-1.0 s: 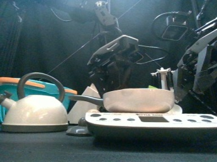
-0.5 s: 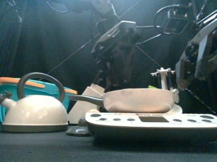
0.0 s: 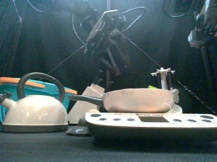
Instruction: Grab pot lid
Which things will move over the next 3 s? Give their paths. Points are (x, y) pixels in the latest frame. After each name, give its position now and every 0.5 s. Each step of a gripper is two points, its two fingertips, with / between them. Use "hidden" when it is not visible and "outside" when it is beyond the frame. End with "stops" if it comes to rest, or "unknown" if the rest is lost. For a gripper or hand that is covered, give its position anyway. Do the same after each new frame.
left gripper: (118, 74)/(127, 67) (111, 62)/(115, 50) (105, 57)/(106, 43) (101, 58)/(102, 43) (100, 59)/(101, 45) (99, 58)/(99, 44) (95, 54)/(95, 40)

